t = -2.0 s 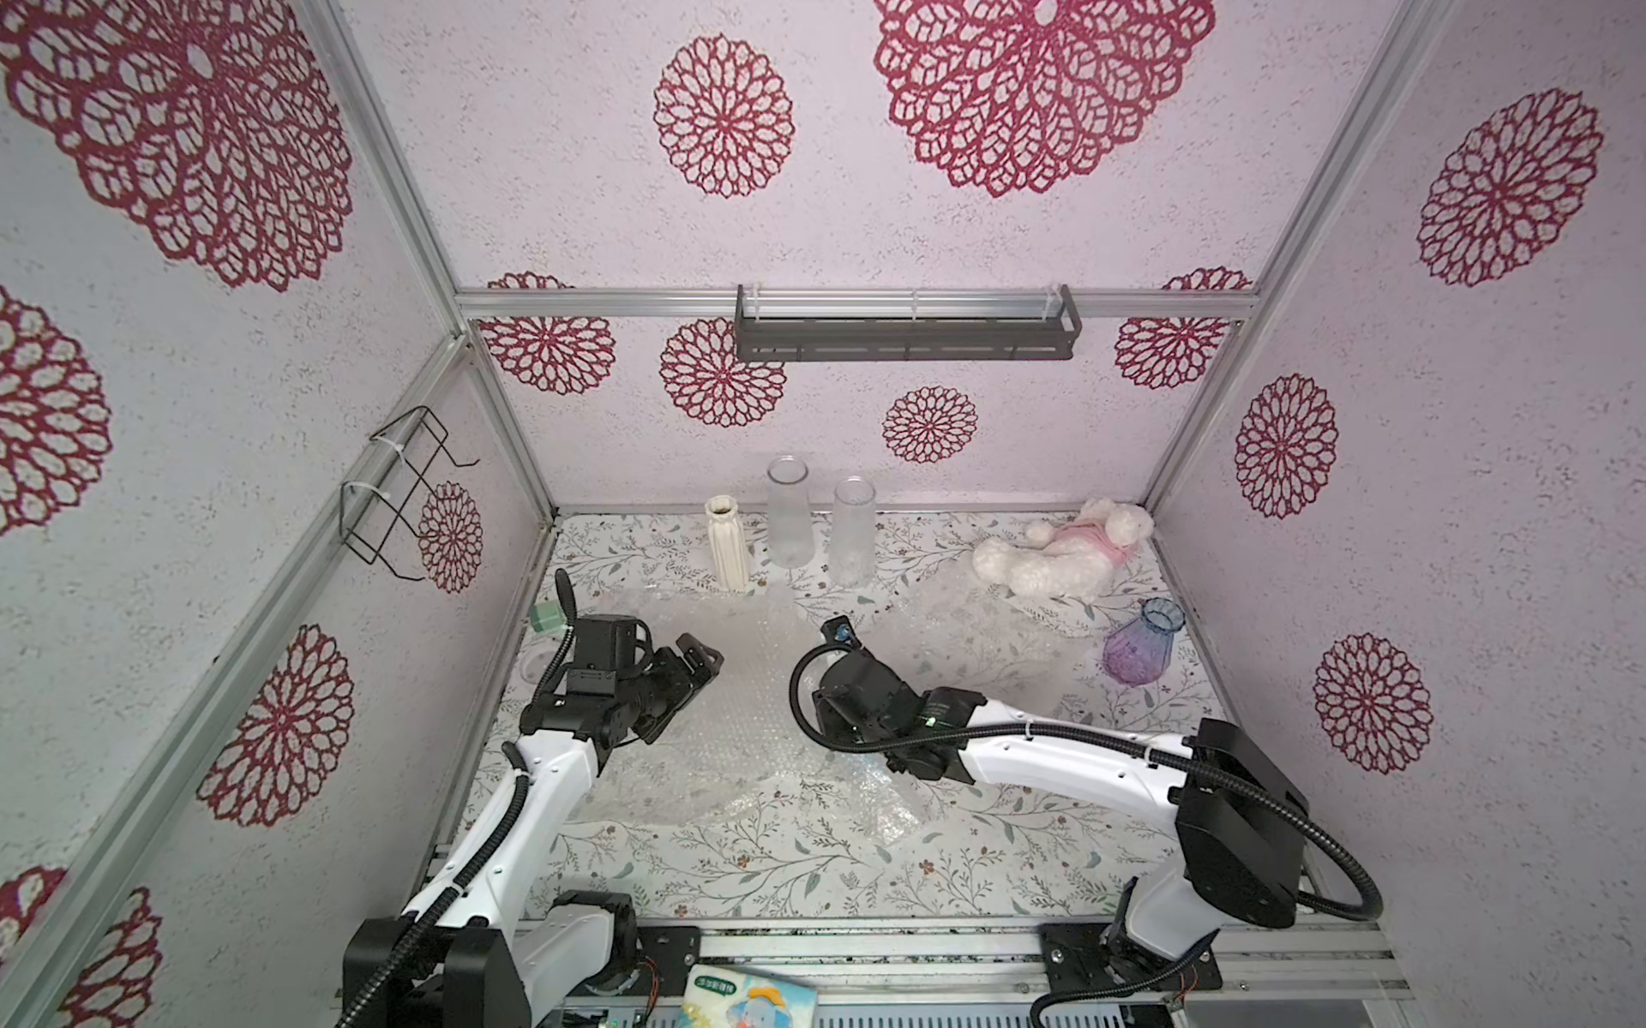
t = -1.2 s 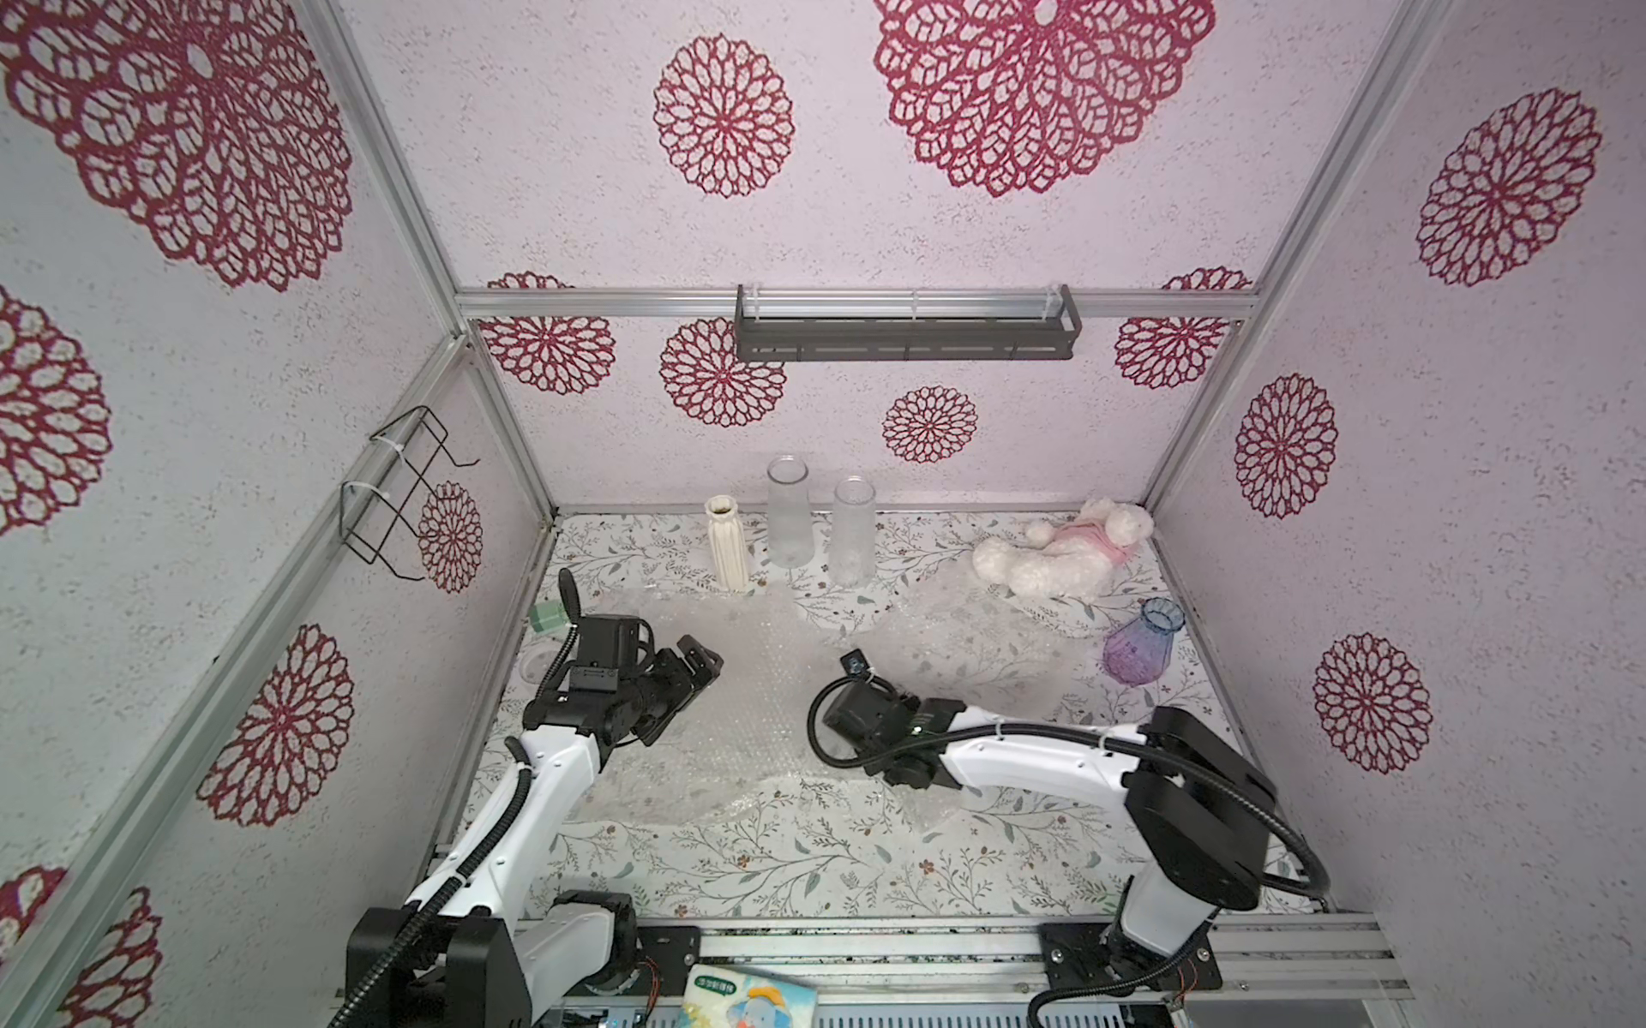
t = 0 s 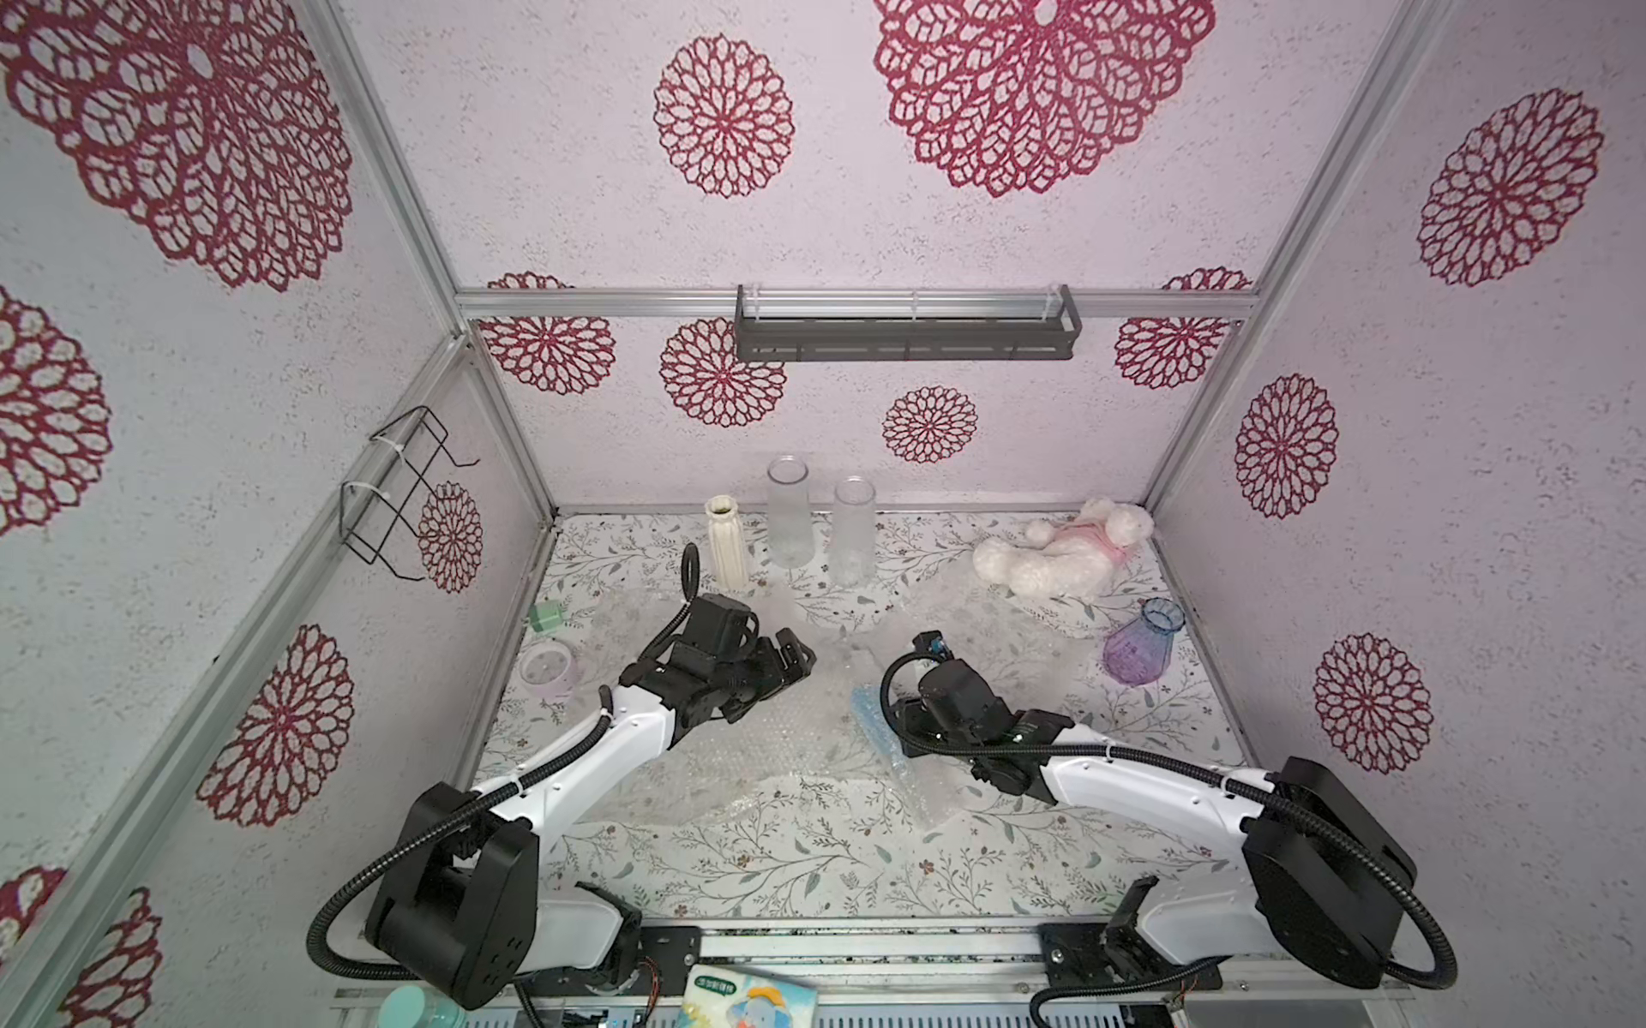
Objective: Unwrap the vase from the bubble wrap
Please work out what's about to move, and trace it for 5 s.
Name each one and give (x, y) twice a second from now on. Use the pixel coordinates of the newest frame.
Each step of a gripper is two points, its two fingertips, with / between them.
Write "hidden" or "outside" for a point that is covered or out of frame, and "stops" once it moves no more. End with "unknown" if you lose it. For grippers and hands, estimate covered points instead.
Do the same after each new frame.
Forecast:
robot's left gripper: (766, 691)/(815, 658) (762, 699)/(813, 667) (756, 712)/(810, 681) (757, 716)/(812, 685) (768, 711)/(821, 681) (753, 713)/(799, 677) (761, 713)/(805, 677) (775, 704)/(821, 671) (784, 704)/(831, 673) (788, 697)/(833, 668) (828, 706)/(861, 688)
robot's right gripper: (891, 711)/(914, 707) (905, 716)/(920, 713) (912, 720)/(924, 717) (919, 725)/(929, 722) (861, 733)/(891, 714) (864, 748)/(897, 722) (901, 730)/(910, 725) (925, 726)/(927, 725) (925, 728)/(927, 728) (929, 733)/(931, 732) (938, 734)/(941, 733)

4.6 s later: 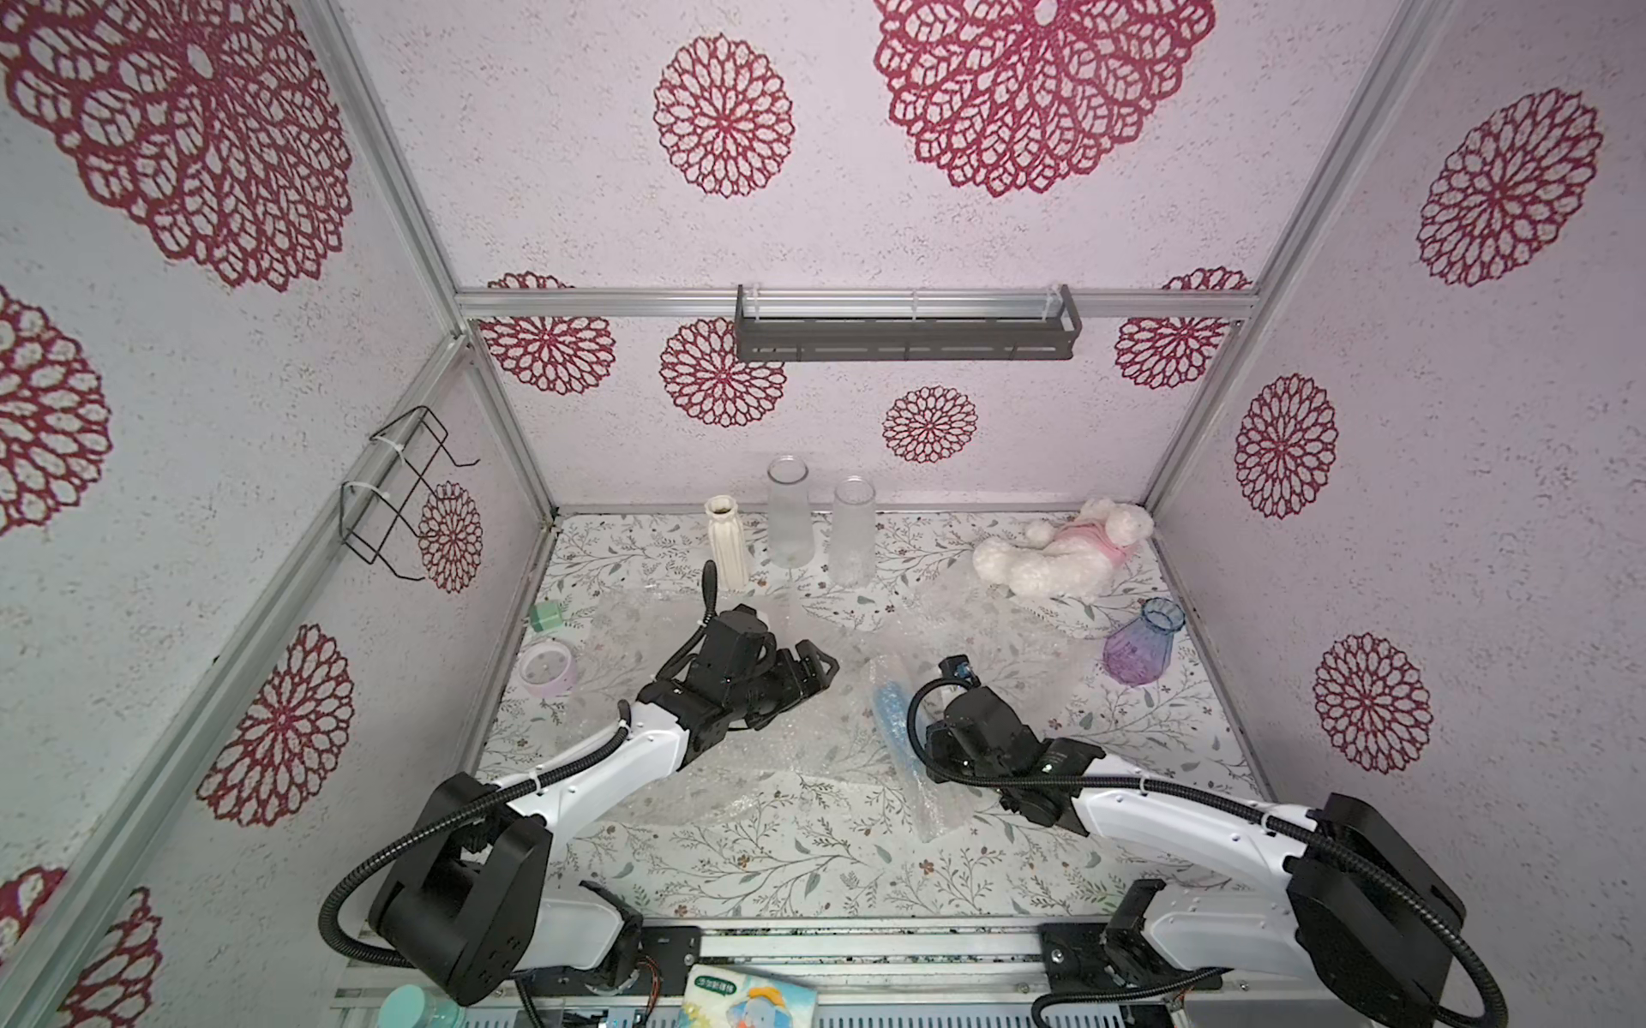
robot's left gripper: (794, 695)/(838, 667) (837, 704)/(870, 686) (854, 705)/(889, 689) (824, 713)/(872, 692) (876, 718)/(909, 704) (895, 716)/(917, 706) (892, 721)/(915, 711) (888, 722)/(909, 713) (895, 713)/(897, 713) (891, 704)/(893, 703) (868, 725)/(893, 714)

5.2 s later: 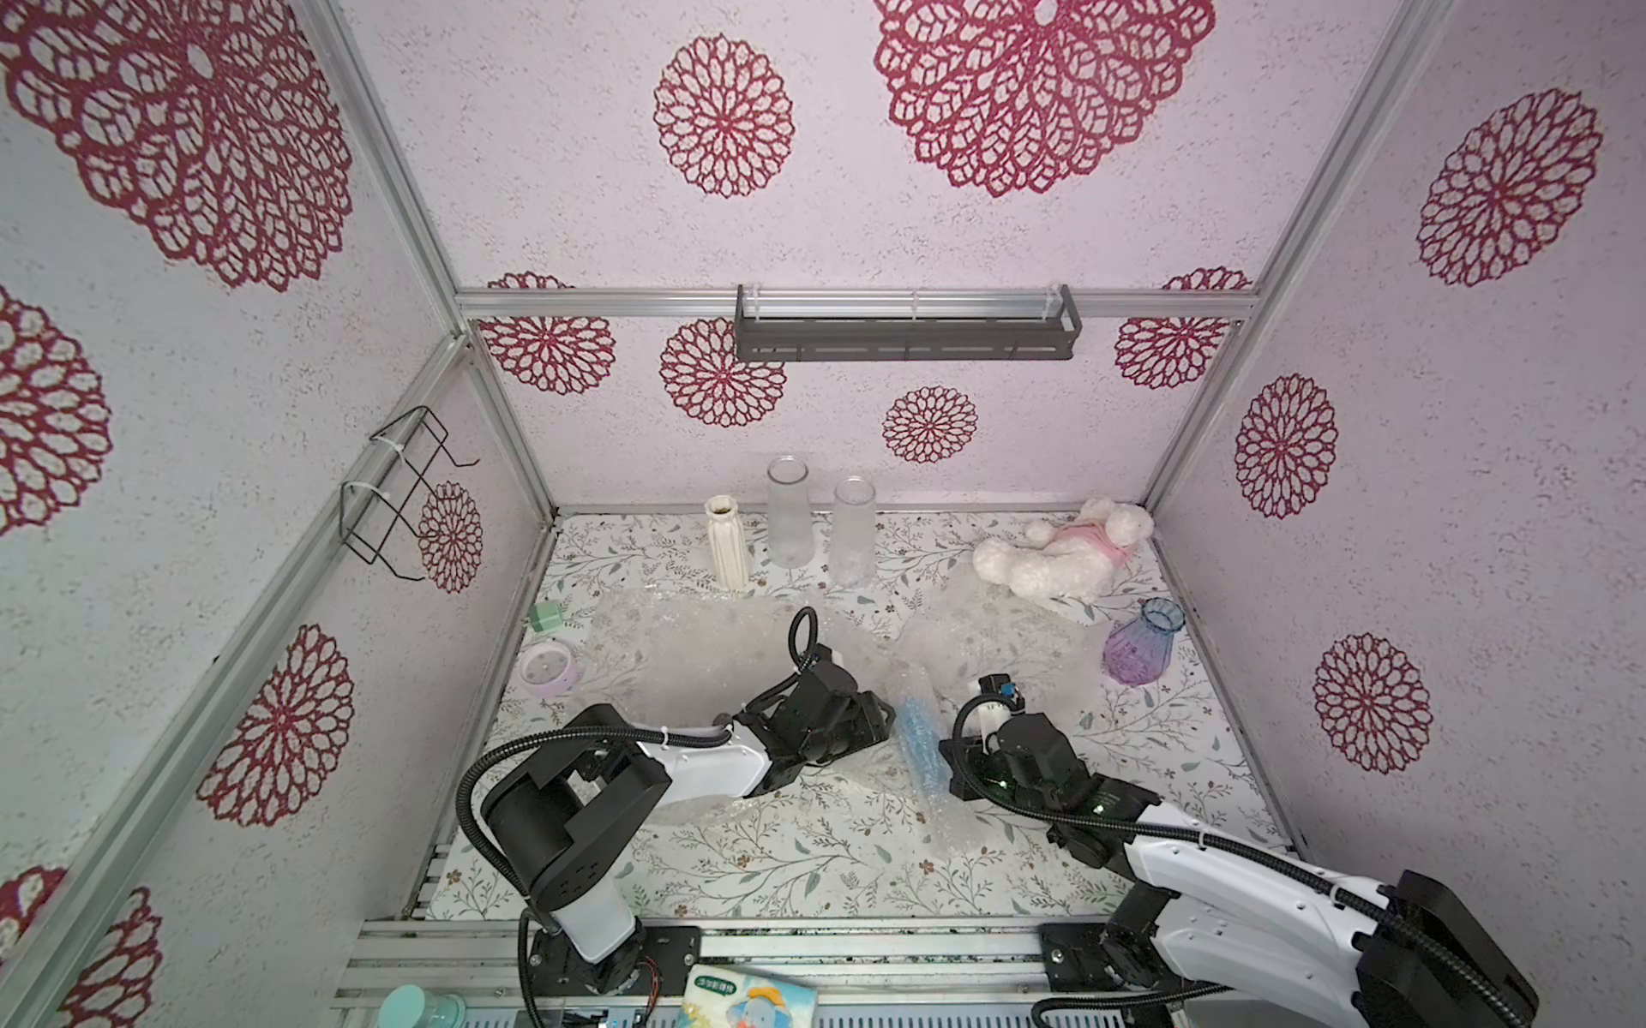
blue ribbed vase: (918, 745) (921, 748) (921, 748) (908, 753) (905, 753) (906, 753) (908, 752) (908, 750) (906, 750) (896, 754) (870, 766)
robot's left gripper: (864, 724)/(892, 712) (886, 719)/(902, 712) (902, 713)/(904, 712) (915, 689)/(917, 689) (923, 681)/(925, 681) (920, 690)/(921, 689) (910, 696)/(920, 692) (874, 690)/(916, 676) (786, 712)/(844, 691) (781, 729)/(841, 708) (807, 756)/(864, 738)
robot's right gripper: (941, 746)/(943, 746) (942, 749)/(944, 749) (942, 748)/(944, 748) (938, 745)/(946, 744) (926, 740)/(958, 732) (923, 744)/(948, 736) (933, 736)/(935, 736) (932, 730)/(934, 729) (932, 727)/(933, 727) (920, 710)/(921, 709) (916, 699)/(918, 699)

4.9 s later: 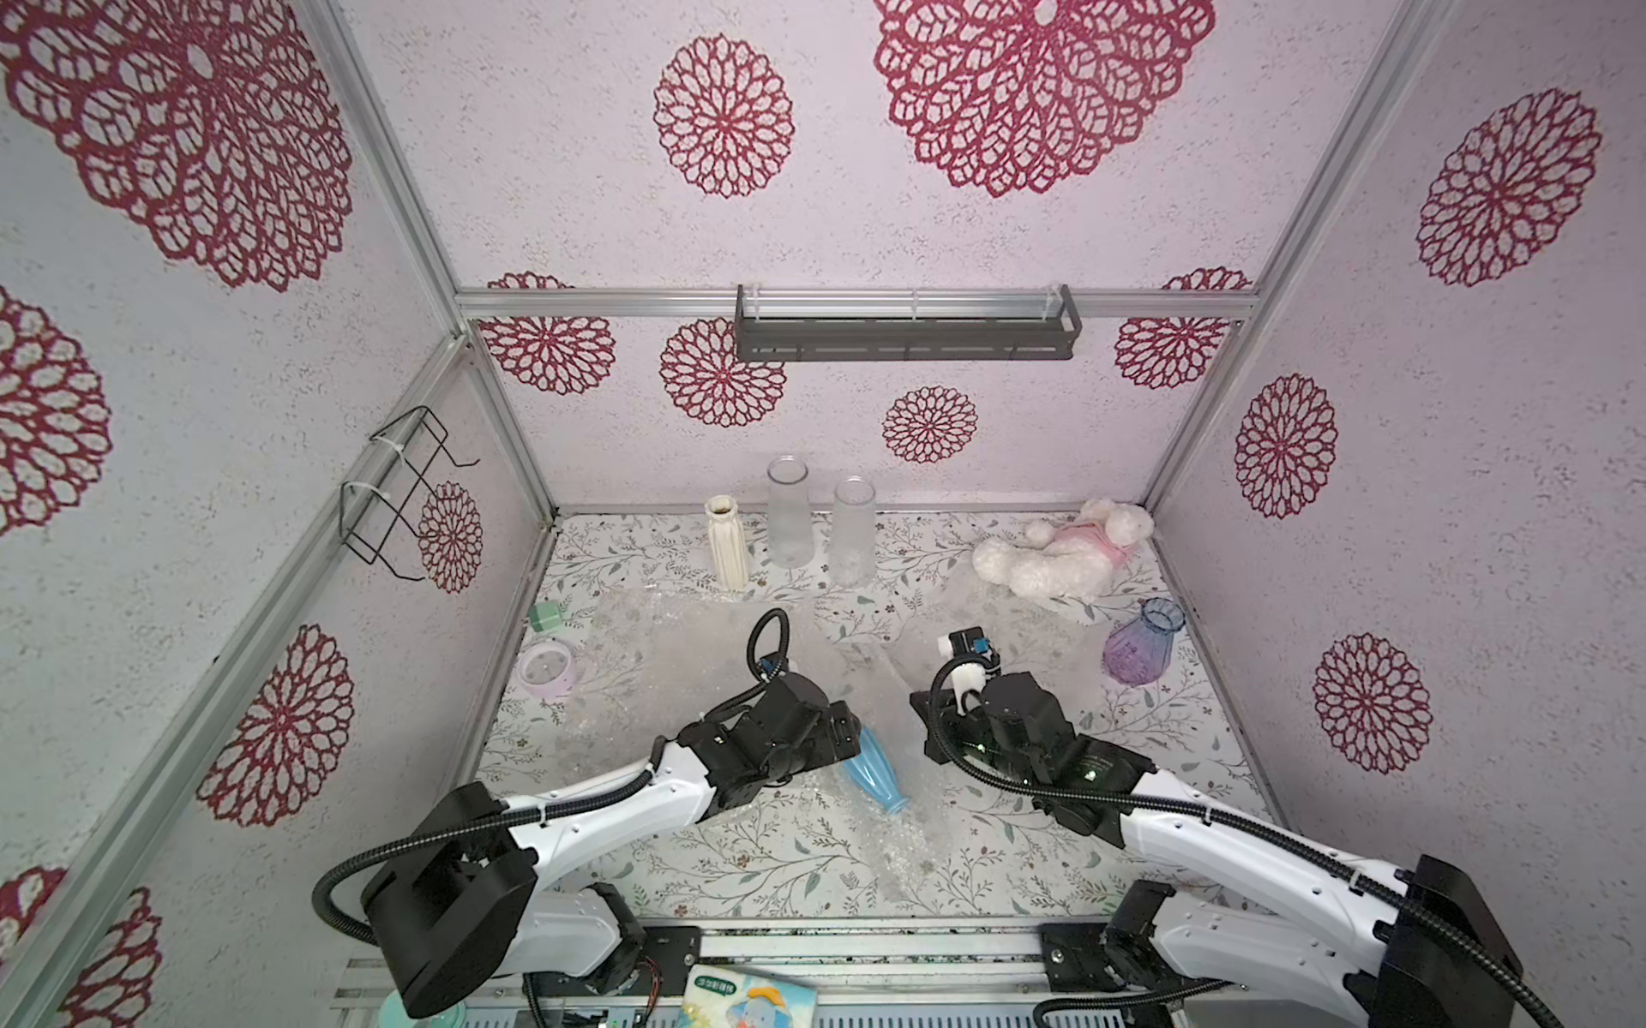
blue ribbed vase: (869, 766) (874, 768) (877, 766) (877, 766) (877, 766) (877, 766) (877, 766) (883, 764) (897, 769) (917, 792) (921, 784)
clear bubble wrap sheet: (910, 766) (916, 766) (925, 766) (932, 768) (935, 766) stops
robot's left gripper: (800, 745)/(858, 725) (816, 742)/(873, 727) (815, 706)/(877, 705) (827, 719)/(888, 726) (822, 727)/(881, 726) (823, 732)/(881, 729) (822, 732)/(879, 728) (822, 729)/(880, 725) (816, 710)/(875, 705) (791, 714)/(849, 706) (841, 724)/(903, 738)
robot's right gripper: (912, 698)/(914, 698) (941, 704)/(943, 703) (961, 690)/(999, 692) (966, 734)/(1000, 727) (922, 814)/(954, 791) (898, 815)/(929, 787) (885, 815)/(912, 790) (893, 792)/(912, 776) (889, 765)/(909, 752) (902, 741)/(913, 736) (975, 727)/(997, 729)

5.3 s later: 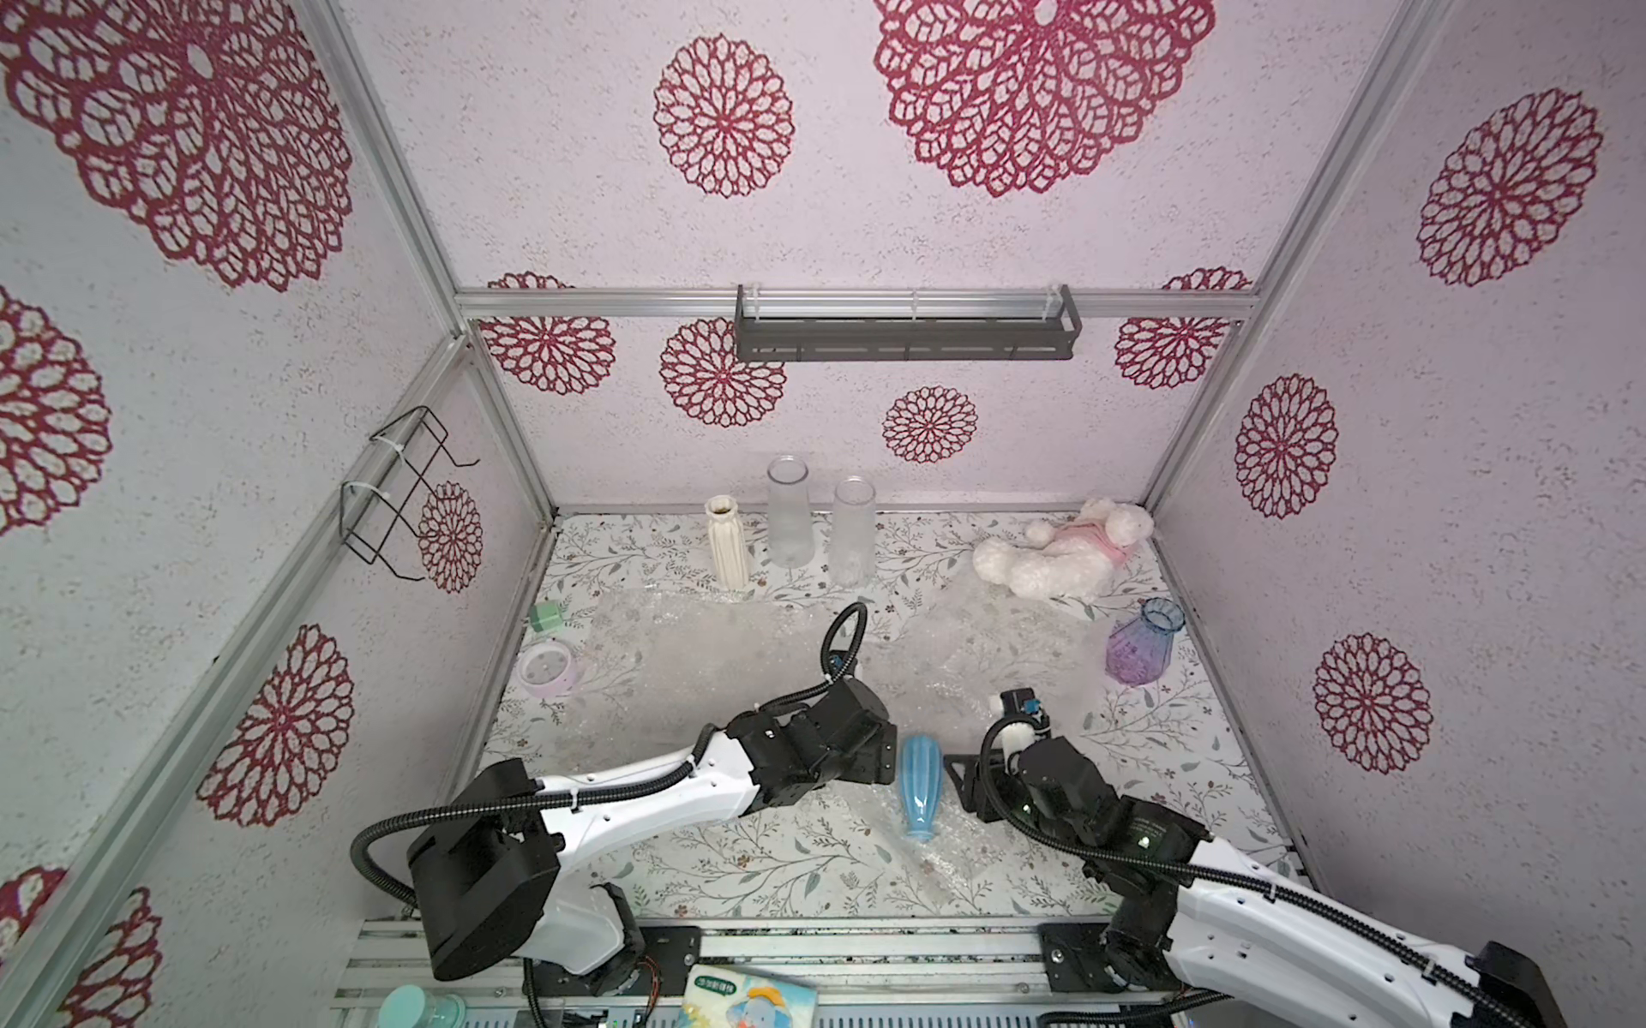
blue ribbed vase: (921, 784) (921, 784) (921, 784) (906, 780) (913, 758) (926, 740) (944, 727) (946, 691) (941, 686) stops
robot's left gripper: (831, 737)/(893, 744) (812, 717)/(873, 710) (806, 716)/(866, 709) (806, 715)/(866, 709) (799, 709)/(859, 703) (809, 686)/(868, 690) (827, 696)/(876, 728) (905, 683)/(942, 746) (935, 655)/(971, 718) (943, 664)/(962, 701) (938, 663)/(957, 693)
robot's right gripper: (945, 762)/(981, 756) (916, 836)/(959, 821) (897, 832)/(937, 824) (895, 828)/(920, 824) (907, 800)/(933, 795) (922, 789)/(947, 785) (936, 747)/(958, 753) (940, 700)/(958, 716) (933, 682)/(948, 701) (935, 682)/(948, 703) (929, 665)/(947, 696)

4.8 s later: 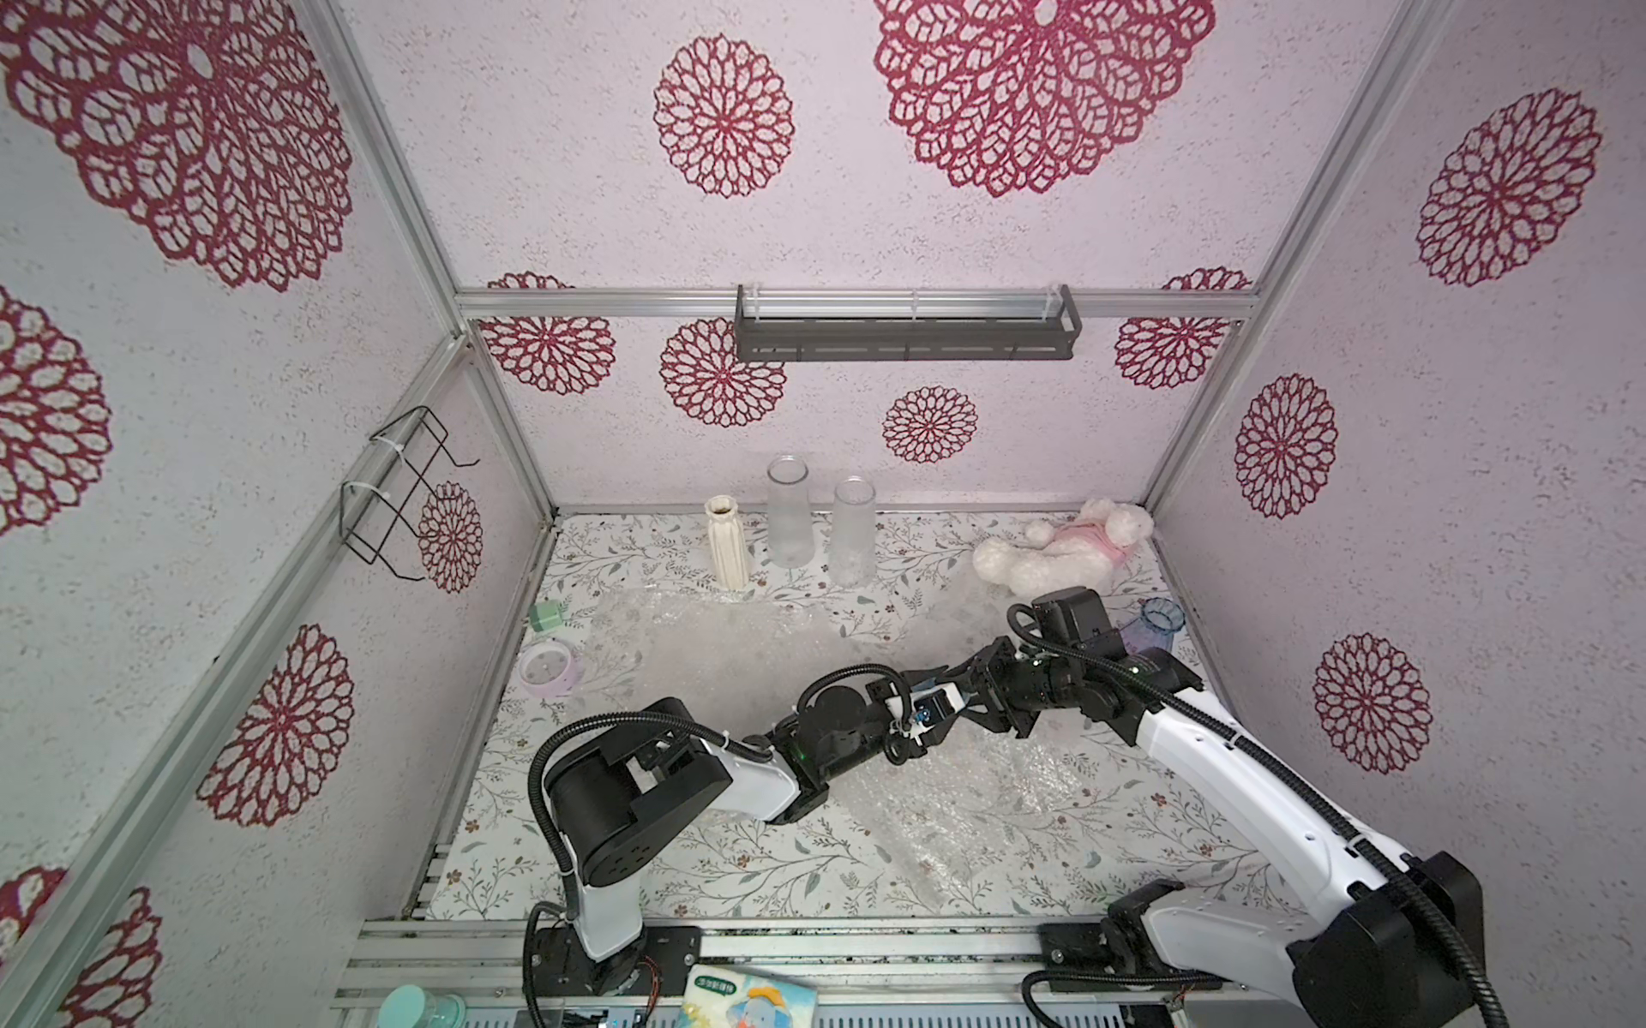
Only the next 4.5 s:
blue ribbed vase: (941, 689) (923, 678) (898, 641) (903, 607) (929, 591) (934, 589) (930, 591) (925, 593) (922, 597) (911, 599)
robot's left gripper: (944, 666)/(962, 702) (923, 649)/(942, 673) (873, 571)/(899, 587) (869, 555)/(895, 567) (891, 554)/(930, 583) (869, 581)/(916, 618) (819, 594)/(878, 633) (817, 610)/(876, 645) stops
robot's right gripper: (937, 682)/(949, 705) (925, 647)/(943, 682) (963, 615)/(991, 635) (982, 636)/(1016, 646) (982, 642)/(1017, 653) (954, 562)/(983, 583) (941, 549)/(965, 574) (933, 569)/(953, 590) (930, 573)/(947, 591) (920, 567)/(936, 580)

